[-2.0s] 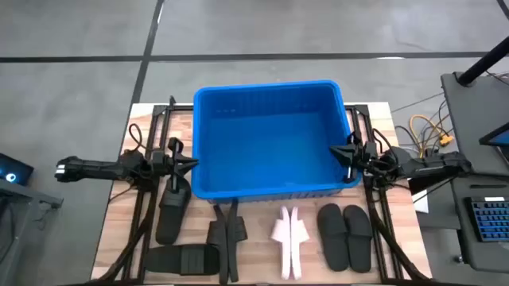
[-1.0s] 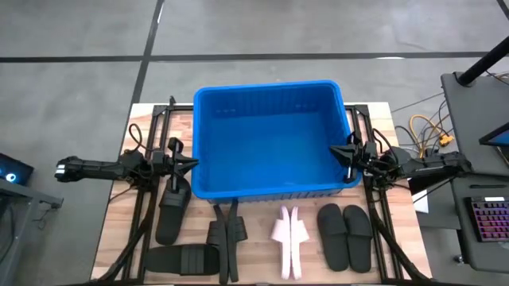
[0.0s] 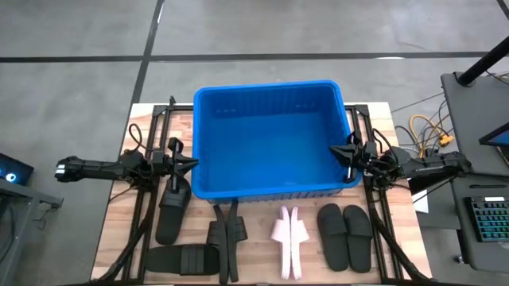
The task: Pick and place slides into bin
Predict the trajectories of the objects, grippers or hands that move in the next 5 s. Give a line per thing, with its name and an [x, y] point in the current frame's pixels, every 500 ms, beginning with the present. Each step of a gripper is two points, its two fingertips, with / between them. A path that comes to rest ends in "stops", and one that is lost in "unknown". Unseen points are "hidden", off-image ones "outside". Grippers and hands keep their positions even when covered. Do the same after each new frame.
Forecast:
robot's left gripper: [201, 163]/[201, 164] [201, 163]/[201, 164] [200, 161]/[200, 162] [199, 159]/[199, 160] [182, 142]/[182, 144] [171, 131]/[168, 138] [184, 122]/[184, 130] [184, 104]/[184, 110] [200, 111]/[202, 117] stops
robot's right gripper: [328, 147]/[328, 147] [328, 147]/[328, 147] [330, 146]/[330, 146] [343, 137]/[343, 137] [350, 130]/[349, 127] [328, 142]/[325, 131] [325, 152]/[325, 142] [330, 184]/[328, 172] [337, 218]/[337, 206] [334, 238]/[335, 227] [335, 243]/[335, 233]

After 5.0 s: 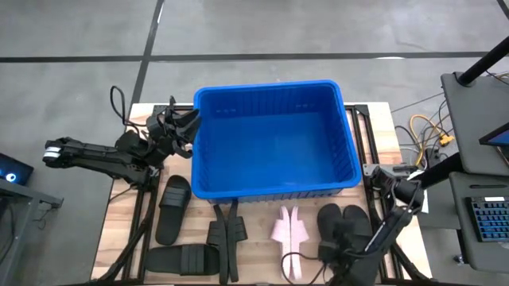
black slide sandal: [333, 237] [333, 237] [334, 238] [336, 240] [333, 196] [334, 155] [324, 142] [319, 136] [318, 134] stops
robot's right gripper: [335, 243]/[335, 233] [332, 232]/[334, 225] [336, 222]/[336, 221] [341, 228]/[341, 228] [328, 192]/[328, 192] [337, 132]/[337, 132] [329, 119]/[329, 119] [318, 111]/[318, 111] [316, 111]/[316, 111] [313, 115]/[313, 115] [316, 116]/[316, 116]

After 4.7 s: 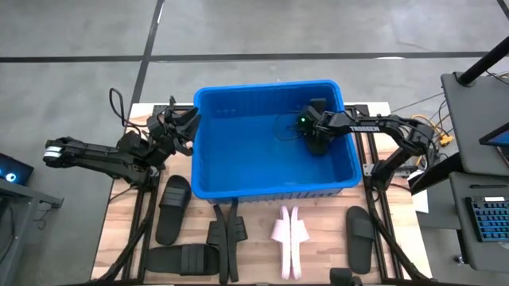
robot's left gripper: [196, 107]/[199, 113] [196, 108]/[199, 113] [197, 108]/[199, 113] [197, 108]/[199, 113] [197, 108]/[199, 113] [197, 108]/[199, 114] [197, 108]/[199, 114] [197, 108]/[199, 114] [199, 109]/[201, 115] [207, 113]/[210, 119] [208, 114]/[211, 119]
robot's right gripper: [313, 115]/[313, 115] [317, 117]/[317, 117] [315, 117]/[316, 116] [315, 121]/[316, 112] [319, 123]/[320, 108] [316, 120]/[319, 103] [319, 133]/[320, 116] [302, 132]/[310, 116] [299, 159]/[303, 146] [324, 211]/[329, 192] [350, 238]/[356, 217]

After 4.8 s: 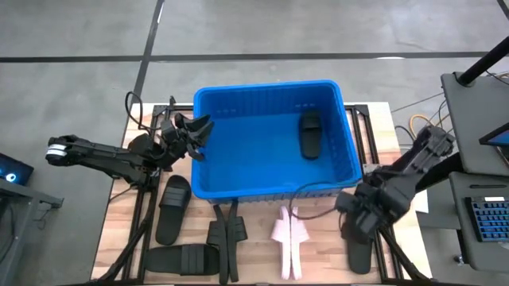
black slide sandal: [360, 239] [360, 239] [360, 239] [360, 238] [358, 236] [356, 232] [340, 195] [326, 154] [323, 134] [321, 130] [317, 127]
robot's right gripper: [343, 229]/[350, 209] [362, 250]/[365, 228] [358, 234]/[360, 216] [357, 227]/[360, 215] [363, 223]/[363, 223] [364, 227]/[364, 227] [337, 174]/[337, 174] [329, 137]/[329, 137] [328, 114]/[328, 114] [319, 114]/[319, 114] [315, 112]/[315, 112]

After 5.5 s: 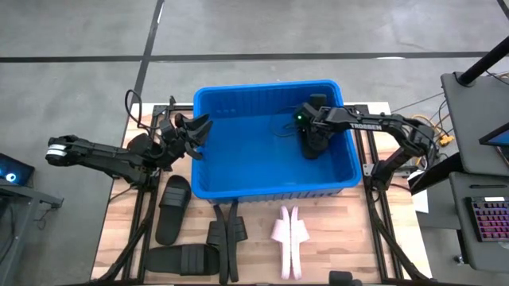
robot's right gripper: [313, 113]/[313, 112] [314, 113]/[315, 104] [313, 119]/[314, 105] [321, 125]/[321, 111] [325, 127]/[326, 113] [308, 127]/[313, 114] [307, 134]/[315, 121] [305, 196]/[307, 179] [309, 240]/[311, 227] [314, 248]/[319, 237] [310, 247]/[316, 236]

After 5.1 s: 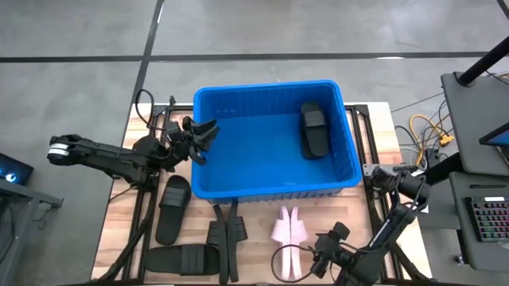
pink slide sandal: [298, 241] [298, 241] [297, 241] [299, 241] [304, 244] [310, 245] [317, 241] [313, 207] [306, 161] [298, 128] [288, 129]
robot's left gripper: [216, 120]/[217, 125] [216, 120]/[217, 125] [215, 120]/[217, 125] [216, 120]/[217, 125] [216, 120]/[217, 126] [216, 121]/[218, 127] [215, 120]/[217, 126] [215, 120]/[216, 125] [211, 120]/[210, 125] [207, 121]/[206, 126] [208, 121]/[207, 127]
robot's right gripper: [308, 246]/[315, 235] [304, 237]/[310, 227] [304, 237]/[310, 227] [305, 235]/[308, 231] [307, 237]/[307, 237] [317, 234]/[317, 233] [321, 229]/[321, 229] [318, 198]/[318, 198] [311, 143]/[311, 142] [305, 118]/[305, 118] [294, 114]/[294, 114]

